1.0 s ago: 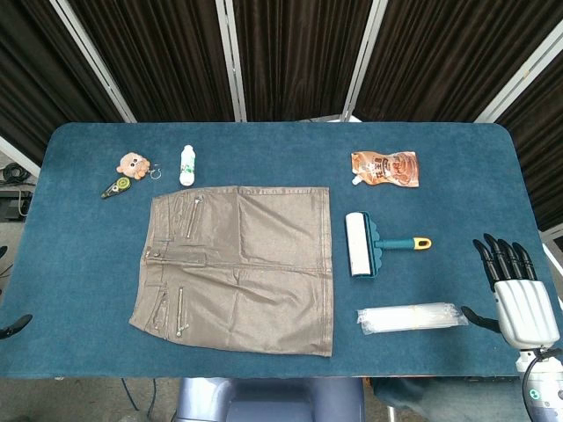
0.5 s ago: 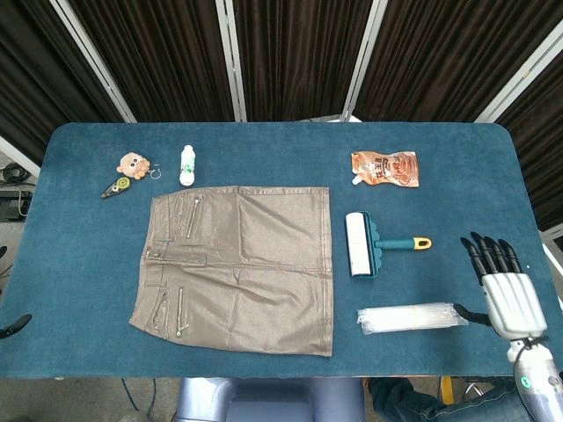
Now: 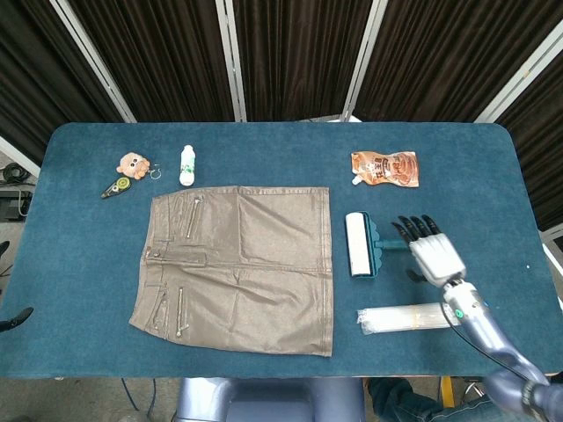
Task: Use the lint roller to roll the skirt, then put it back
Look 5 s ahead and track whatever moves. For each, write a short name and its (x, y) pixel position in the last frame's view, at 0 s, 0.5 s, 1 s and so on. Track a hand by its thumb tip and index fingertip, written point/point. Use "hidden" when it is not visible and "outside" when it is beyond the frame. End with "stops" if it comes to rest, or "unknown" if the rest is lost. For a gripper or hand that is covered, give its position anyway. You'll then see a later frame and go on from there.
teal lint roller with yellow handle tip: (380, 244) (380, 244) (380, 244) (378, 242) (355, 236) (294, 261) (281, 265) (298, 256) (290, 265) (253, 295) (286, 256)
right robot hand: (407, 271)/(392, 222) (394, 260)/(376, 220) (391, 257)/(377, 223) (392, 249)/(384, 229) (374, 241)/(362, 222) (307, 257)/(298, 243) (292, 258)/(284, 247) (308, 247)/(300, 239) (300, 255)/(292, 246) (264, 282)/(254, 277) (296, 247)/(288, 239)

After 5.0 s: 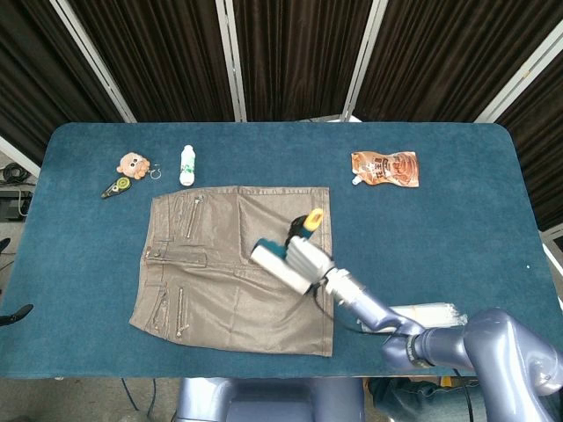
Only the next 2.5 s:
teal lint roller with yellow handle tip: (286, 256) (294, 255) (276, 278) (270, 280) (346, 233) (381, 234)
left robot hand: (33, 305)/(10, 239) (37, 306)/(16, 240) (37, 306)/(16, 239) (34, 306)/(12, 239) (40, 307)/(20, 241) (41, 309)/(23, 242)
right robot hand: (296, 247)/(288, 239) (303, 246)/(294, 239) (284, 267)/(274, 261) (279, 270)/(270, 264) (356, 227)/(347, 218) (390, 232)/(382, 221)

